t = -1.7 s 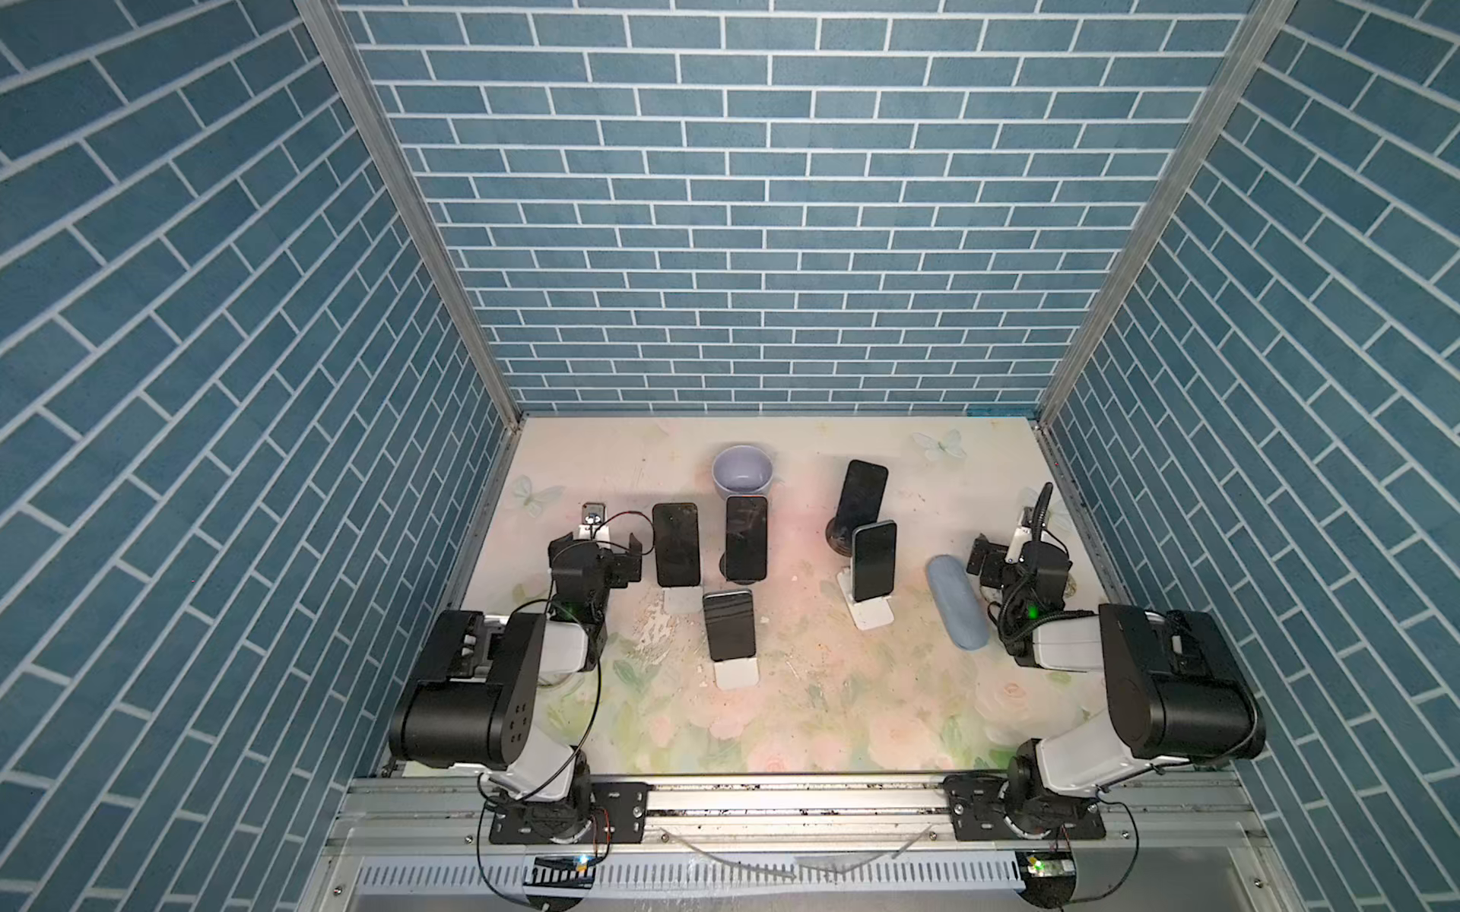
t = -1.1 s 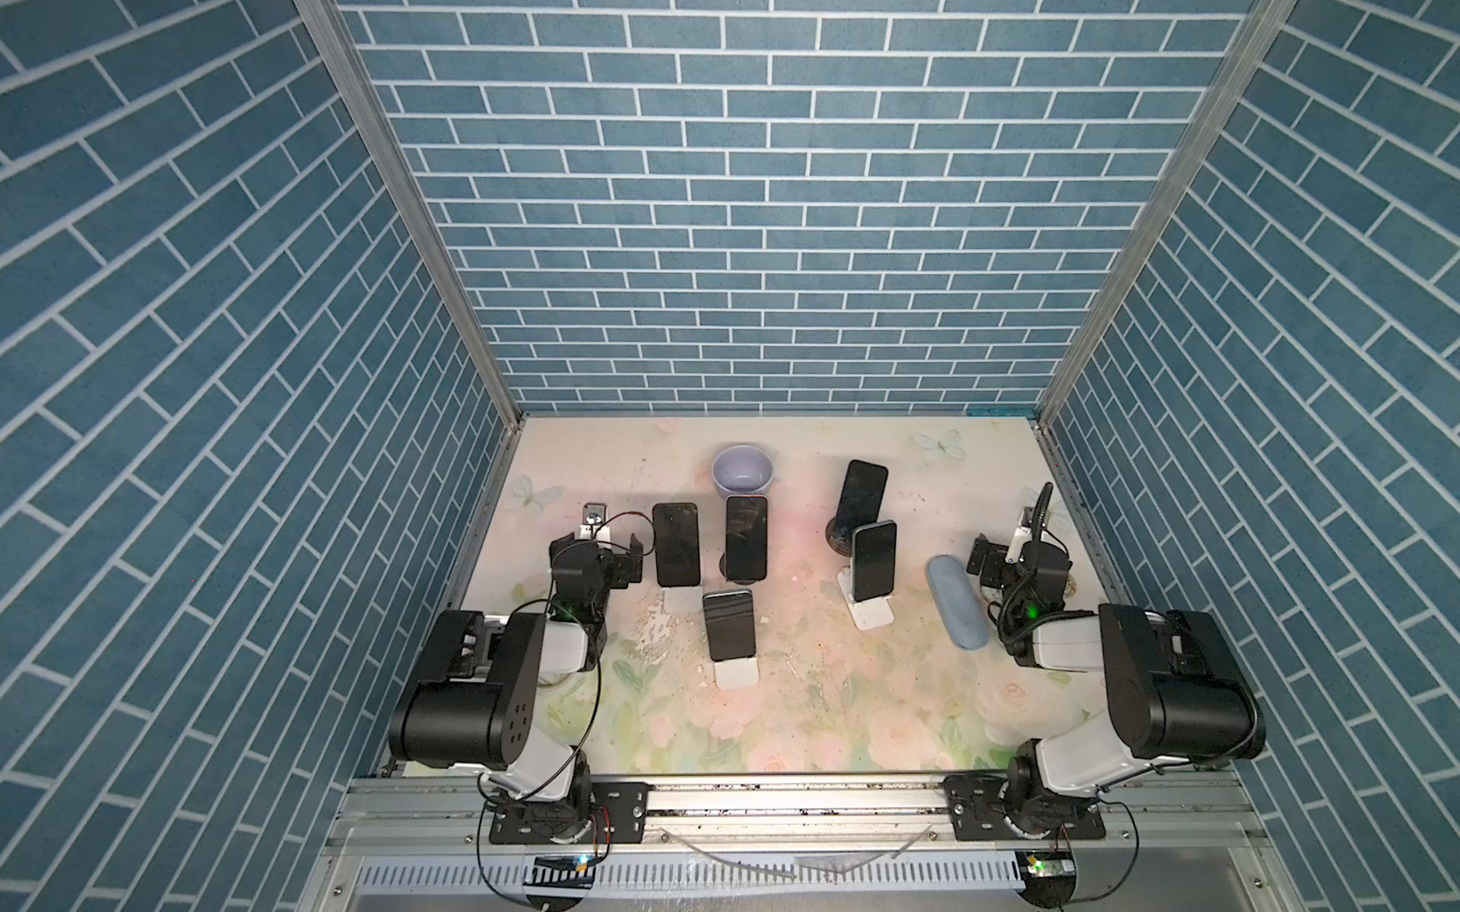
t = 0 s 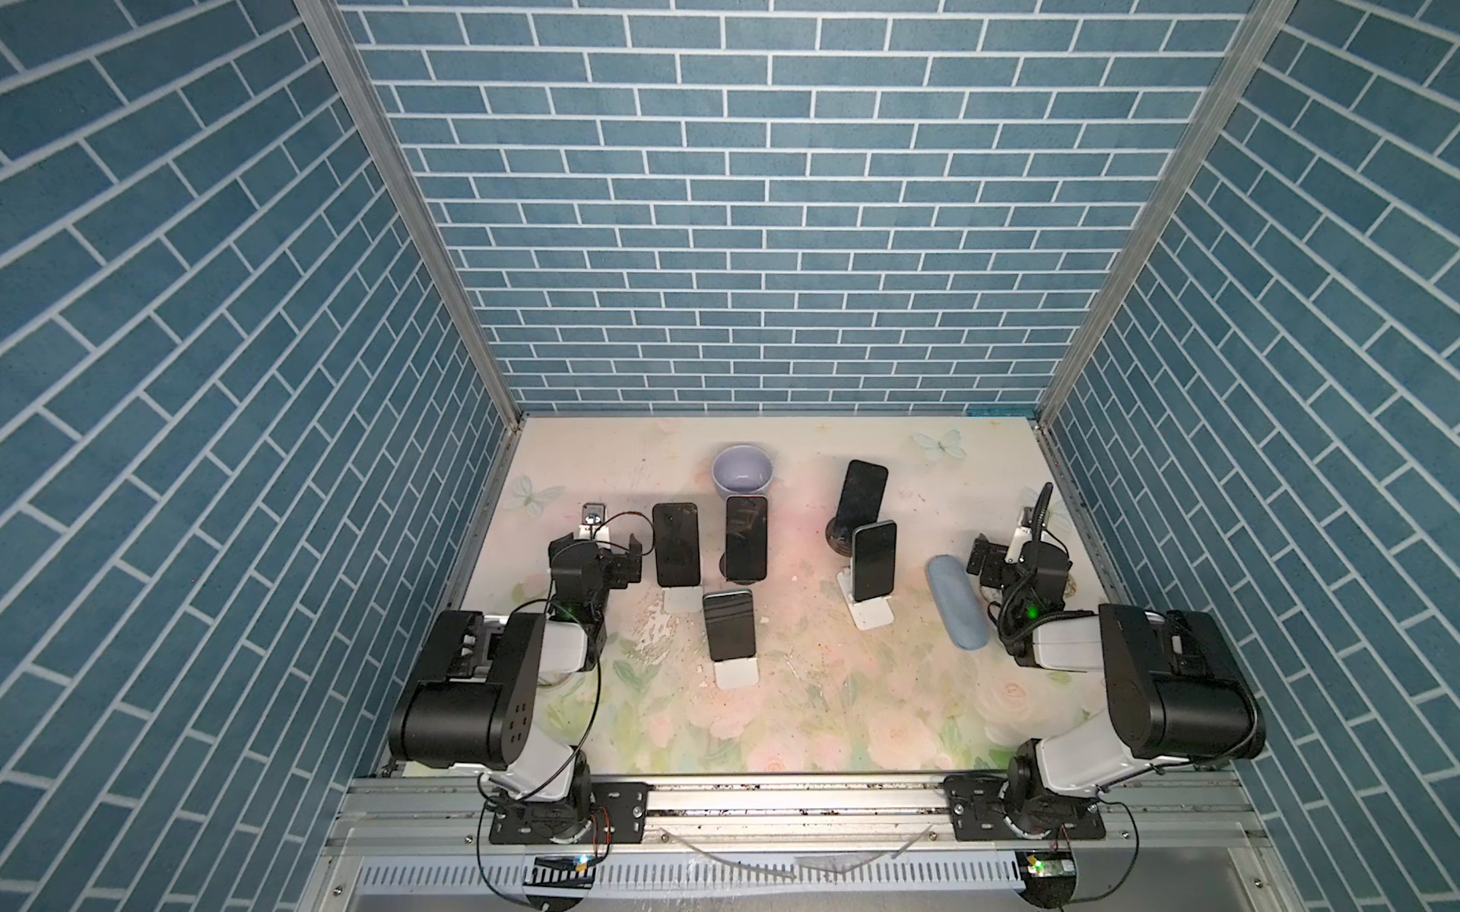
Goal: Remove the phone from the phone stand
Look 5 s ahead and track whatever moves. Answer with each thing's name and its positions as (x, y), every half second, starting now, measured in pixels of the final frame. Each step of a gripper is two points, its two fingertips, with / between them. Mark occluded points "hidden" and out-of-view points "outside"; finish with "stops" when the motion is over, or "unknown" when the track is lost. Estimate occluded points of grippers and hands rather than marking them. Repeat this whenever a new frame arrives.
black phone with pale green edge: (874, 561) (874, 561) (874, 561) (874, 561) (874, 561) (874, 561) (872, 561) (871, 552) (867, 542) (834, 564) (815, 597)
robot's left gripper: (575, 536)/(631, 538) (551, 512)/(612, 508) (537, 539)/(598, 521) (567, 549)/(627, 532) (605, 547)/(664, 537) (614, 540)/(672, 531) (613, 538)/(672, 530) (613, 533)/(672, 525) (611, 532)/(671, 524) (608, 532)/(668, 524) (602, 540)/(663, 533)
robot's right gripper: (981, 537)/(1036, 548) (990, 513)/(1048, 524) (979, 518)/(1039, 533) (921, 549)/(975, 550) (874, 568)/(924, 559) (851, 557)/(901, 544) (847, 546)/(892, 536) (849, 545)/(888, 537) (846, 521)/(888, 512) (806, 535)/(848, 526) (797, 578)/(839, 574)

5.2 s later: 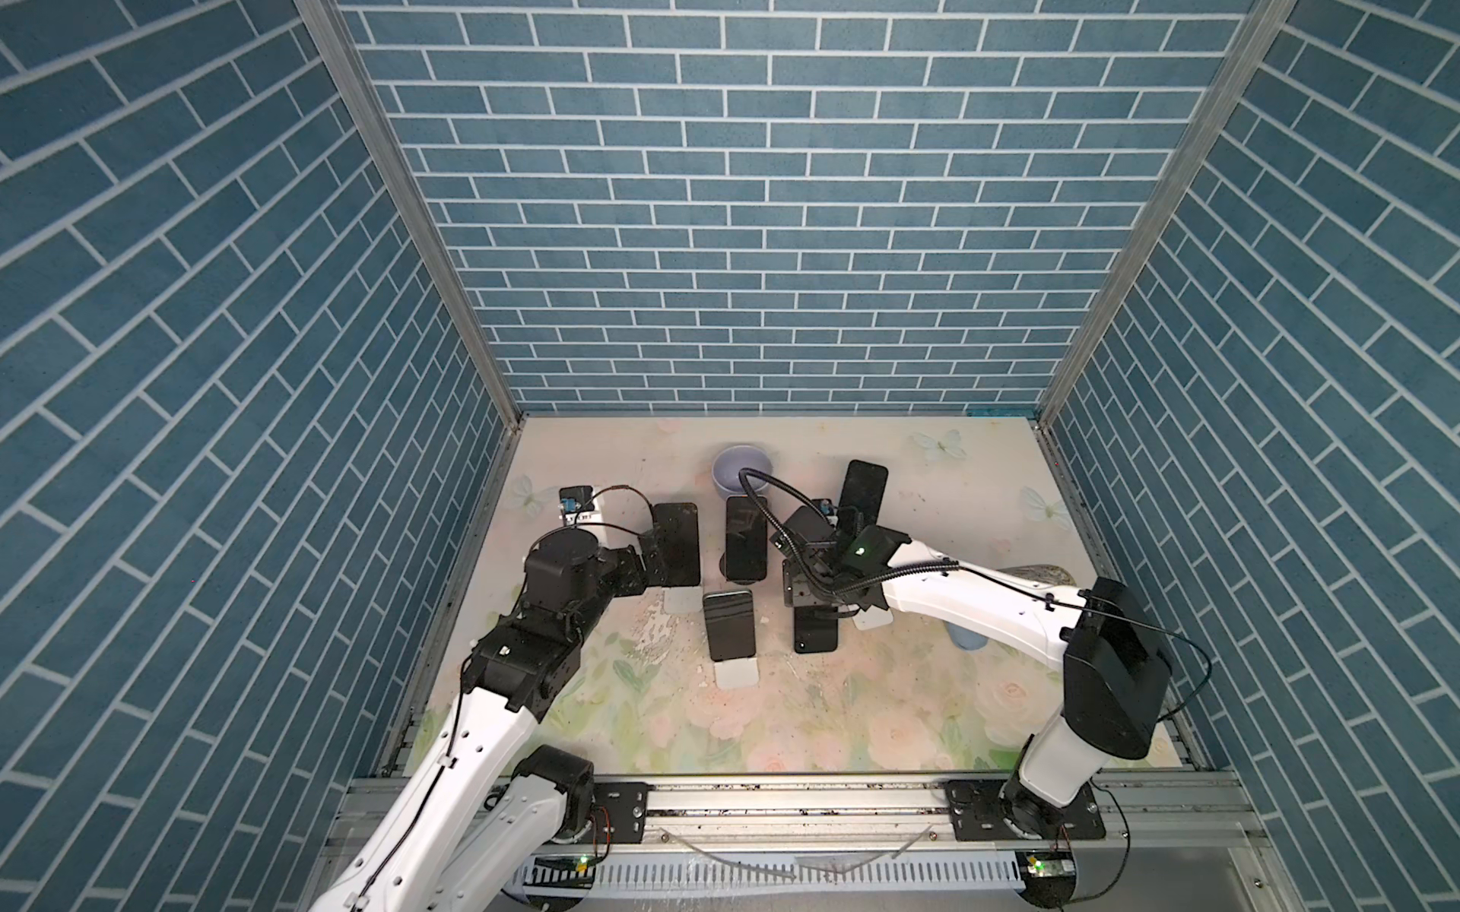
black phone with pale green edge: (812, 611) (808, 629) (808, 633) (811, 641) stops
robot's left gripper: (599, 539)/(661, 532) (594, 540)/(657, 534) (588, 539)/(652, 532) (584, 539)/(648, 531) (584, 538)/(648, 531) (585, 543)/(649, 536) (585, 544)/(649, 536) (581, 543)/(646, 535) (582, 543)/(646, 536) (608, 534)/(670, 535) (638, 531)/(696, 537)
robot's right gripper: (791, 584)/(833, 582) (785, 600)/(826, 599) (784, 603)/(824, 605) (789, 618)/(828, 619) (789, 619)/(829, 619) (788, 619)/(828, 620) (790, 621)/(830, 621) (788, 622)/(837, 620) (786, 605)/(836, 600) (790, 556)/(843, 546) (838, 547)/(896, 537)

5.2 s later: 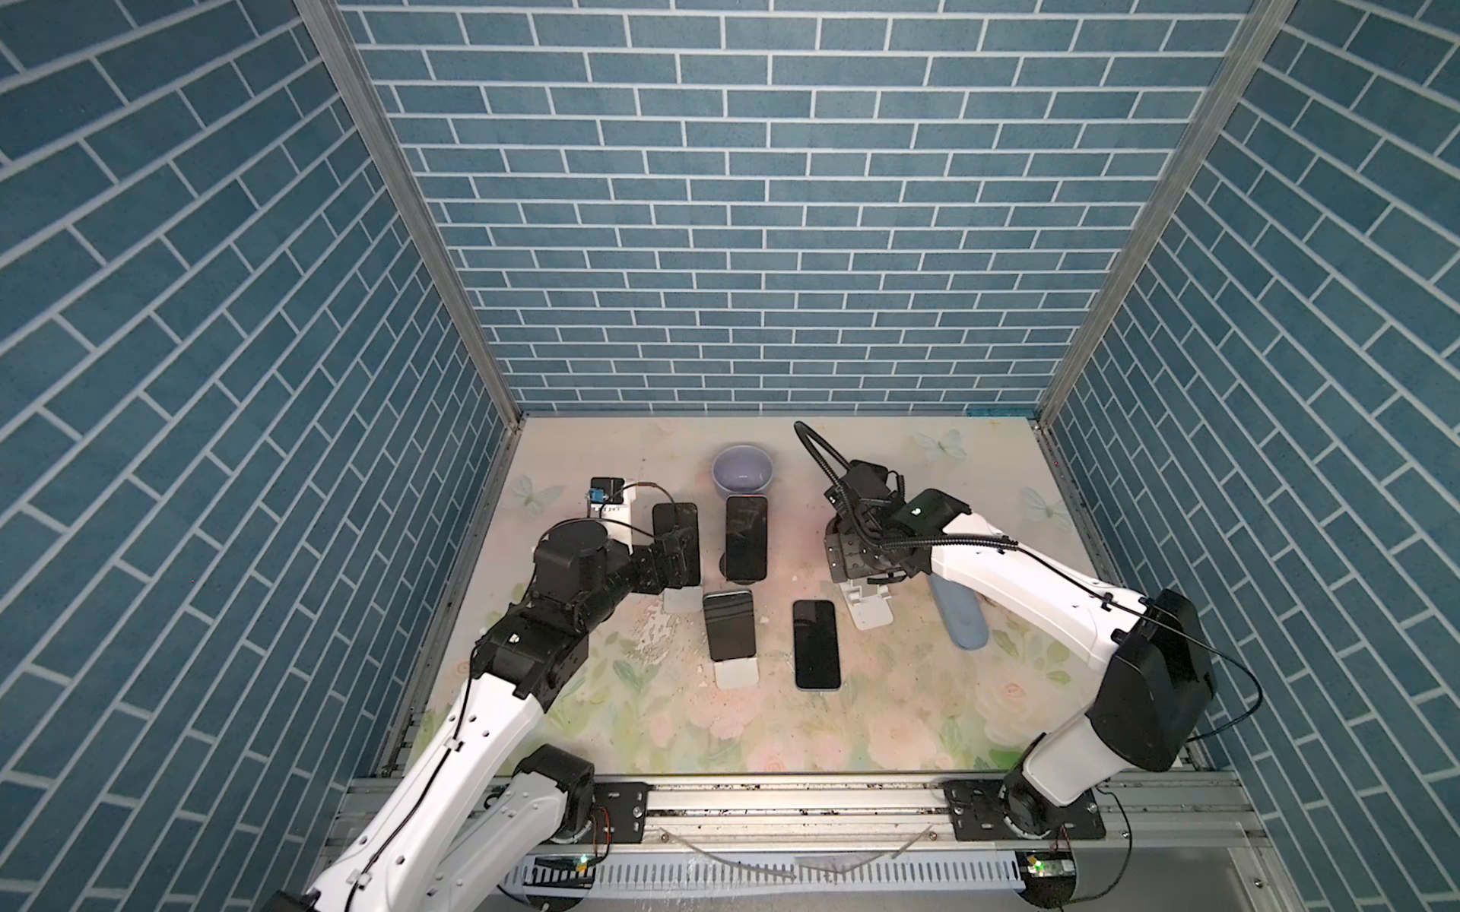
white phone stand: (865, 595) (865, 595) (865, 595) (871, 590) (888, 580) (927, 546) (950, 513) stops
robot's left gripper: (634, 528)/(692, 532) (621, 526)/(681, 524) (623, 526)/(683, 523) (623, 526)/(683, 523) (623, 526)/(682, 523) (621, 526)/(681, 522) (611, 526)/(672, 522) (609, 525)/(671, 523) (616, 532)/(677, 530) (613, 536)/(674, 530) (605, 539)/(667, 528)
robot's right gripper: (839, 560)/(896, 548) (837, 568)/(889, 558) (839, 568)/(885, 559) (846, 567)/(881, 560) (874, 548)/(911, 545) (930, 508)/(969, 511) (938, 484)/(974, 489) (926, 482)/(960, 486) (920, 482)/(963, 487) (928, 467)/(981, 473) (900, 489)/(954, 492)

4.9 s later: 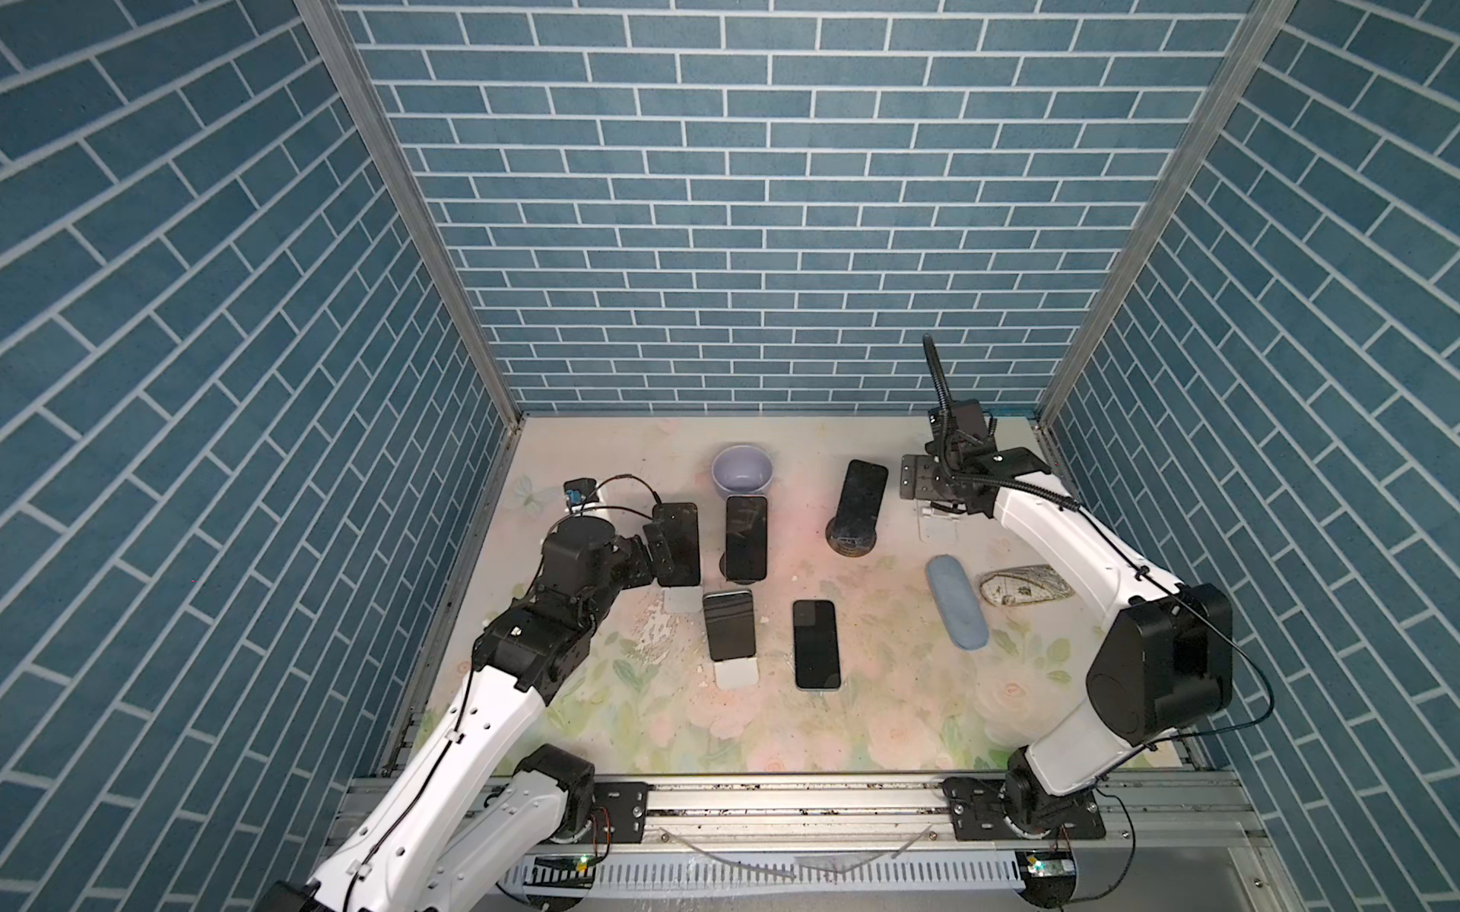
black phone: (730, 625) (730, 625) hidden hidden hidden (730, 625) (730, 625) hidden hidden (671, 677) (671, 693)
robot's left gripper: (603, 538)/(665, 526) (631, 555)/(698, 549) (684, 582)/(754, 581) (693, 603)/(761, 590) (695, 609)/(761, 600) (697, 604)/(758, 597) (704, 601)/(751, 596) (697, 596)/(745, 593) (667, 605)/(716, 602) (654, 642)/(702, 640) (643, 657)/(690, 649)
robot's right gripper: (909, 478)/(964, 481) (873, 515)/(924, 523) (865, 524)/(915, 532) (863, 530)/(911, 539) stops

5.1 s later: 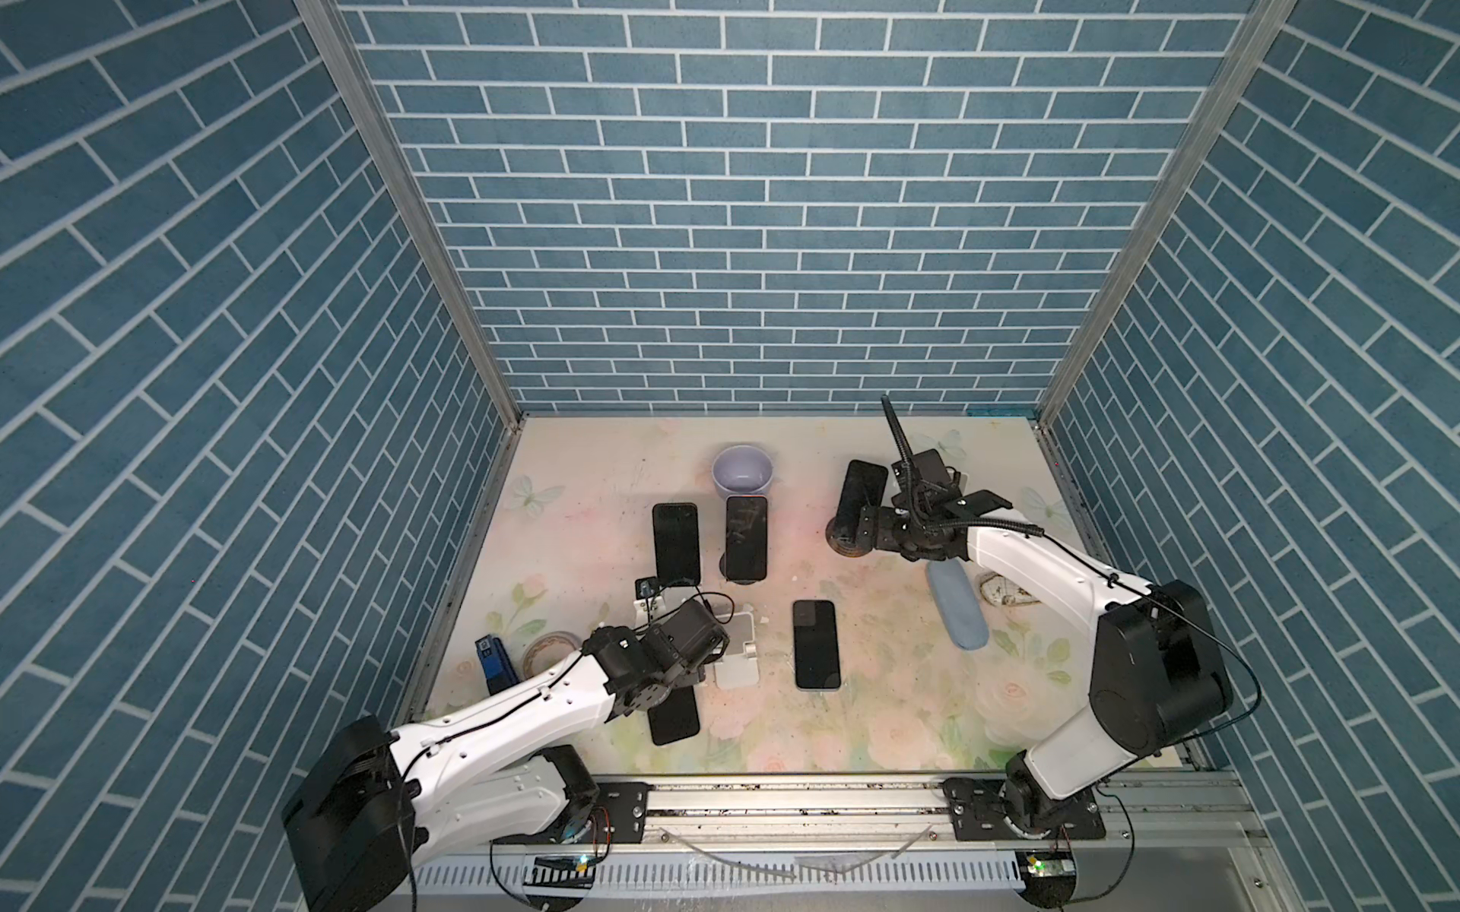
robot's left gripper: (643, 661)/(689, 652) (643, 666)/(685, 658) (650, 657)/(690, 652) (666, 643)/(695, 640) (664, 643)/(697, 638) (651, 647)/(692, 642) (643, 646)/(690, 641) (639, 639)/(689, 634) (634, 616)/(690, 610) (639, 610)/(698, 603) (646, 602)/(702, 594)
robot's right gripper: (857, 534)/(906, 542) (857, 531)/(906, 538) (857, 532)/(906, 539) (857, 532)/(906, 539) (858, 531)/(906, 539) (859, 530)/(907, 538) (858, 533)/(908, 540) (856, 528)/(905, 534) (844, 529)/(894, 532) (811, 554)/(863, 549) (765, 592)/(818, 577)

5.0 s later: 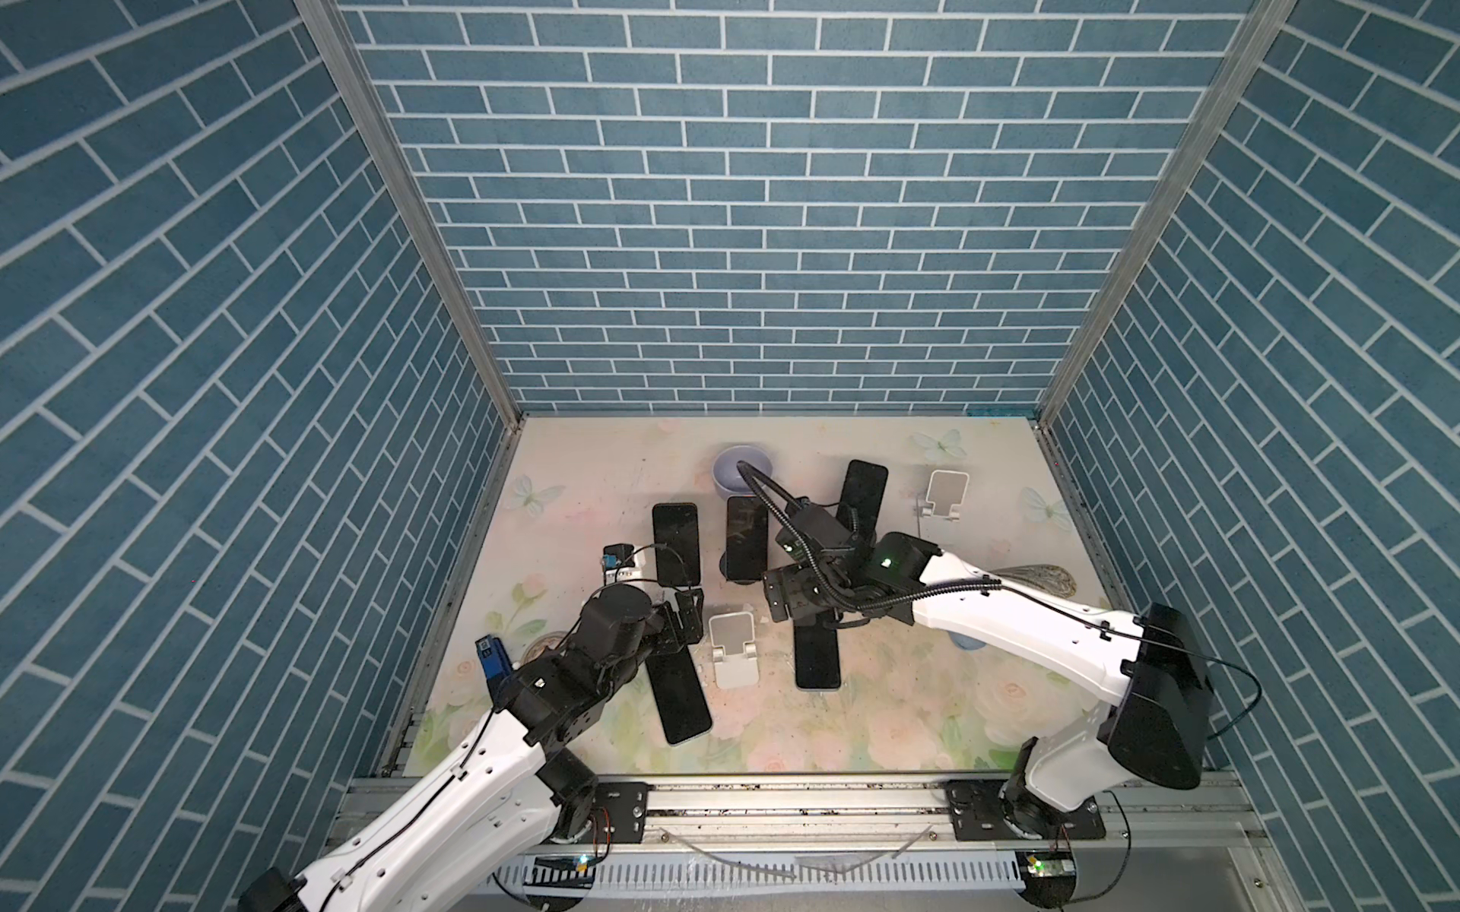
white phone stand: (732, 650) (732, 650) (732, 650) (732, 650) (733, 650) (739, 647) (762, 625) (834, 579) (909, 546) (964, 522) (992, 524)
robot's left gripper: (645, 602)/(702, 594) (637, 598)/(691, 593) (622, 605)/(676, 601) (620, 604)/(675, 602) (618, 607)/(672, 605) (617, 607)/(672, 605) (622, 607)/(678, 605) (640, 594)/(696, 591) (655, 569)/(713, 567) (680, 540)/(738, 543) (697, 529)/(756, 534)
robot's right gripper: (768, 592)/(821, 576) (734, 607)/(787, 588) (701, 614)/(755, 592) (706, 628)/(759, 607) (708, 629)/(754, 612) (713, 626)/(749, 614) (736, 599)/(773, 589) (818, 551)/(856, 550) (899, 514)/(936, 520) (954, 489)/(991, 499) (986, 498)/(1021, 511)

